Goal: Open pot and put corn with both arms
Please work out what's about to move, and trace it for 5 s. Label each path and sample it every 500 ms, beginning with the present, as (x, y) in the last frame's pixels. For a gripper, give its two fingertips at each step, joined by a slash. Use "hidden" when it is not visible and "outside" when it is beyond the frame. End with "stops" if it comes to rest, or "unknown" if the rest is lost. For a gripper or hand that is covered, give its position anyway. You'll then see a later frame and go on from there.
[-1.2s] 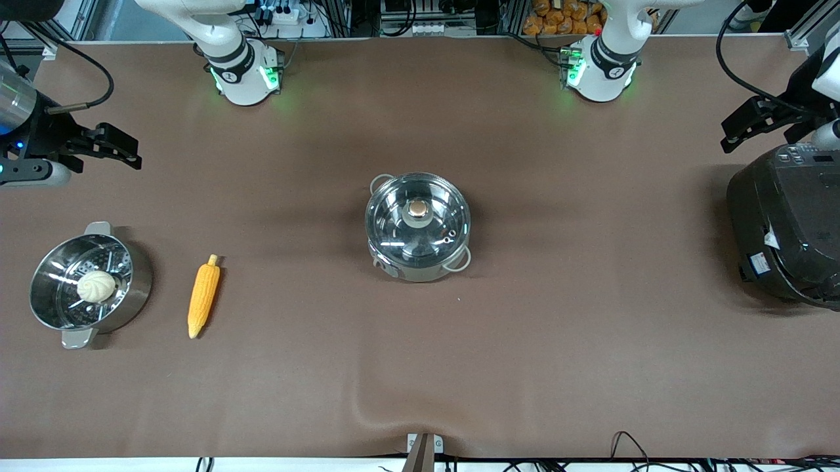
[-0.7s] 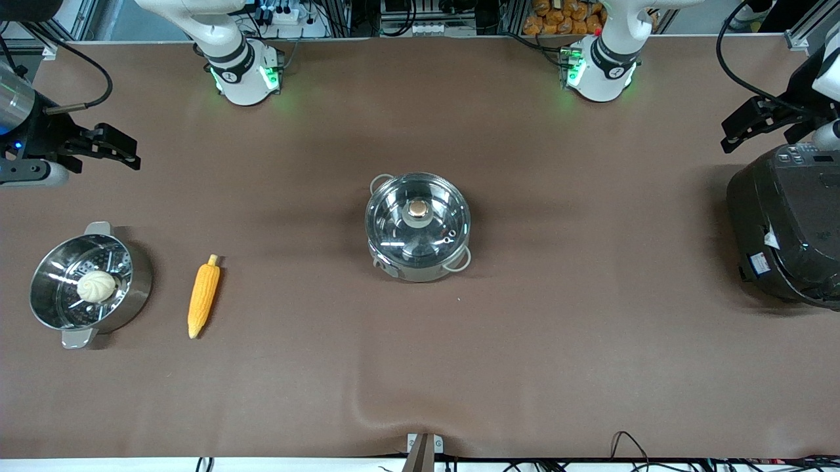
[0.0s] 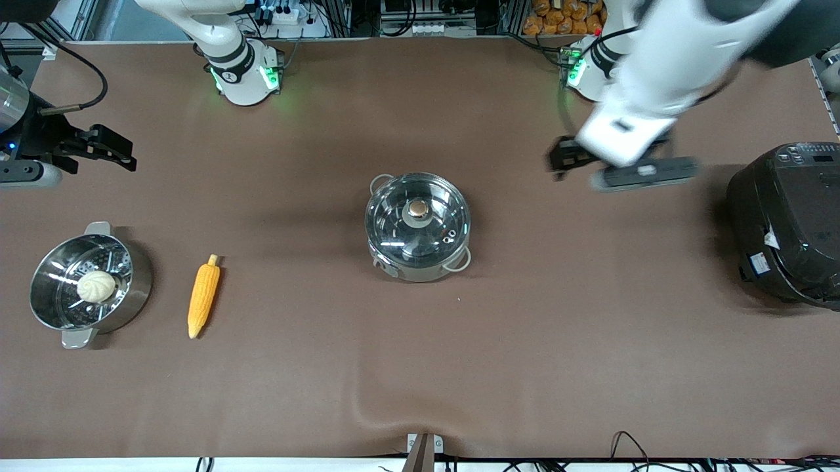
glass pot lid: (417, 218) (417, 218) (417, 218) (417, 218) (417, 218) (417, 218) (417, 218) (463, 220) (521, 236) (579, 253) (595, 258)
yellow corn cob: (203, 296) (203, 296) (203, 296) (203, 296) (203, 296) (203, 296) (203, 296) (205, 296) (237, 297) (274, 297) (356, 268)
robot's left gripper: (560, 176)/(612, 170) (432, 187)/(476, 179) (403, 198)/(442, 188) (399, 209)/(436, 197) (406, 213)/(436, 203) (407, 213)/(426, 206) (407, 213)/(426, 207) (445, 206)/(467, 198) (583, 248)/(606, 242) (591, 256)/(610, 251) (592, 257)/(610, 253)
robot's right gripper: (79, 169)/(133, 166) (72, 171)/(125, 169) (99, 199)/(149, 197) (132, 235)/(177, 233) (148, 270)/(188, 269) (172, 290)/(208, 289) (183, 291)/(216, 291) (193, 291)/(214, 291) (193, 295)/(209, 293) (243, 297)/(258, 290) (355, 261)/(367, 250)

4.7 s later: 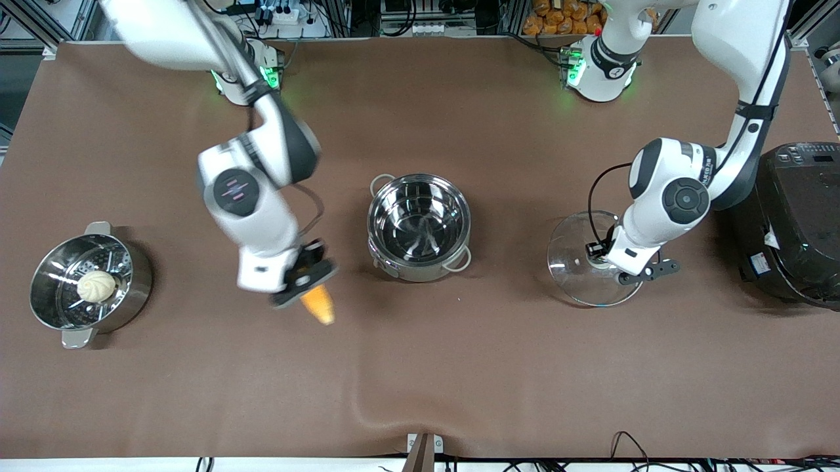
yellow corn cob: (308, 291) (395, 249) (416, 227) stops
robot's left gripper: (594, 257)/(613, 252) (593, 255)/(610, 251) (592, 261)/(626, 253) (638, 240)/(686, 232) (654, 225)/(707, 221) (680, 193)/(734, 193) (683, 180)/(739, 184) (672, 149)/(727, 156) (684, 133)/(742, 131) (684, 138)/(743, 135) (688, 145)/(748, 141)
robot's right gripper: (293, 285)/(308, 276) (381, 247)/(391, 236) (406, 226)/(415, 216) (404, 228)/(412, 218) (398, 226)/(423, 202) (365, 229)/(400, 208) (220, 266)/(265, 251) (116, 237)/(167, 226) (85, 174)/(139, 171) (80, 168)/(133, 169) (79, 169)/(132, 170)

